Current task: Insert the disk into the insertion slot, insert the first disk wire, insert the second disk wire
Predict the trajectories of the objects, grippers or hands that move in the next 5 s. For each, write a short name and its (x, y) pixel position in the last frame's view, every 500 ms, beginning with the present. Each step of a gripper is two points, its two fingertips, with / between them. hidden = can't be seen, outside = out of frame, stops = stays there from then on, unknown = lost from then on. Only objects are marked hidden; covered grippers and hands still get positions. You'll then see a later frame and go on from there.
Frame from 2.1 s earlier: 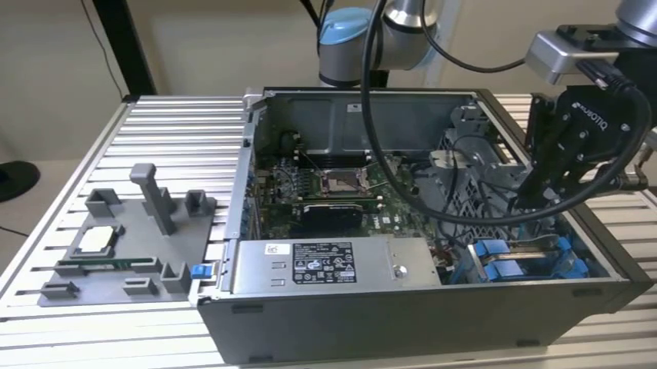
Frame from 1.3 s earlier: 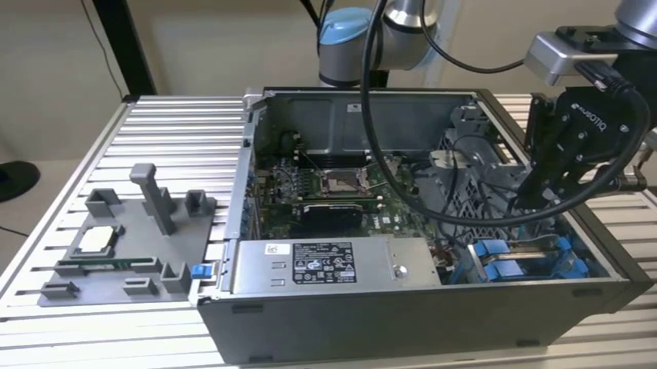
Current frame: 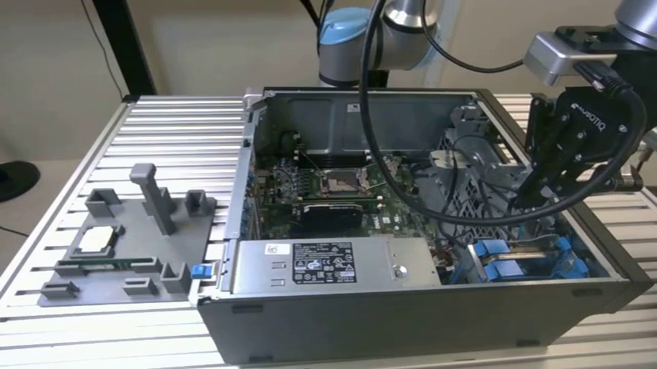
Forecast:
gripper: (529, 197)/(529, 197) (529, 197)/(529, 197) (531, 199)/(531, 199) (535, 203)/(535, 203) (536, 208)/(536, 208) (537, 212)/(537, 212) (536, 214)/(536, 214) (536, 215)/(536, 215) (535, 216)/(535, 216) (533, 221)/(533, 221) (536, 216)/(536, 216)

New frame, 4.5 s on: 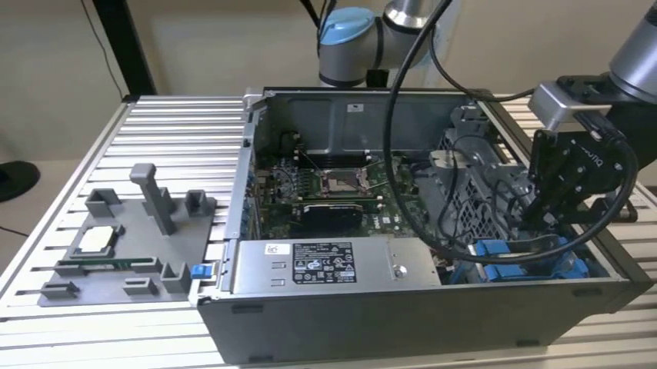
gripper: (533, 221)/(533, 221) (536, 216)/(536, 216) (539, 217)/(539, 217) (542, 220)/(542, 220) (544, 223)/(544, 223) (544, 227)/(544, 227) stops

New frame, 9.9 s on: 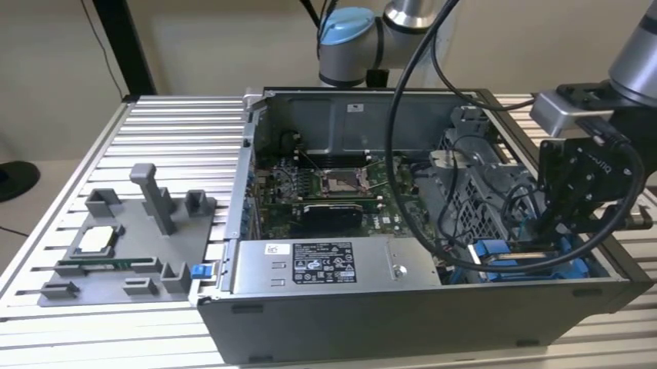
gripper: (546, 232)/(546, 232) (546, 233)/(546, 233) (544, 235)/(544, 235) (543, 238)/(543, 238) (542, 239)/(542, 239) (542, 239)/(542, 239) (542, 239)/(542, 239) (542, 239)/(542, 239) (528, 206)/(569, 263) stops

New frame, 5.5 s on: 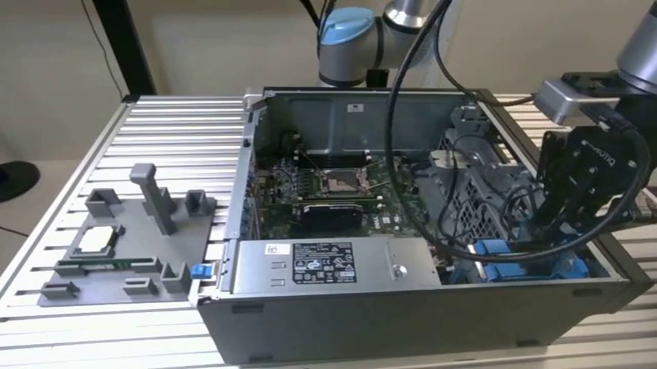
gripper: (532, 196)/(576, 252) (536, 189)/(581, 245) (536, 187)/(582, 243) (537, 187)/(582, 243) (538, 186)/(584, 243) (542, 186)/(589, 242) (547, 186)/(594, 242) (549, 185)/(598, 241) (547, 184)/(596, 240) (552, 183)/(602, 239) (557, 182)/(605, 241)

